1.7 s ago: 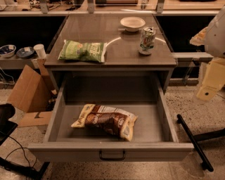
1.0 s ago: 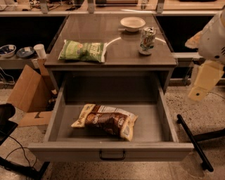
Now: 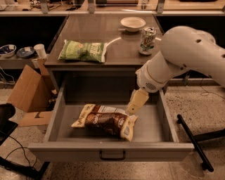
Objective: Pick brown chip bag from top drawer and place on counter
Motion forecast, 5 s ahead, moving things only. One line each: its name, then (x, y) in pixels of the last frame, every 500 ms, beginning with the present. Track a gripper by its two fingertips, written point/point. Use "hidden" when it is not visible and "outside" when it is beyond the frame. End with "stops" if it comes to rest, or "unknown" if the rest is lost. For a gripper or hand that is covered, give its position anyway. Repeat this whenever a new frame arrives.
brown chip bag: (106, 120) (106, 120) (106, 120) (106, 120) (107, 119) (110, 106) (114, 87) (118, 63) (120, 33) (118, 22) (115, 20)
robot gripper: (129, 113)/(130, 104) (115, 125)/(117, 113) (107, 134)/(110, 120) (107, 131)/(110, 122) (107, 127)/(109, 122) (110, 110)/(112, 105) (116, 90)/(117, 85) (121, 66)/(121, 62) (121, 36)/(122, 33) (120, 26)/(121, 23) (118, 24)/(118, 21)

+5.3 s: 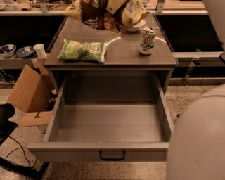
brown chip bag: (108, 9) (95, 4) (85, 8) (80, 14) (81, 13) (80, 16) (79, 19) (80, 19) (80, 19) (82, 22) (85, 25)
robot gripper: (110, 13)/(111, 11) (97, 6)/(98, 3) (86, 9)/(88, 7) (81, 16)/(83, 14) (82, 15)/(83, 12) (80, 17)/(82, 15) (79, 20)/(81, 18) (79, 20)/(81, 17) (78, 20)/(81, 17) (76, 25)/(81, 16) (73, 29)/(81, 15)

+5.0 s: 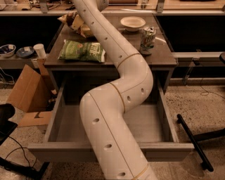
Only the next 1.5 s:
robot gripper: (73, 29)/(81, 15) (79, 22)/(79, 12) (89, 13)/(80, 10) (96, 7)/(81, 9)

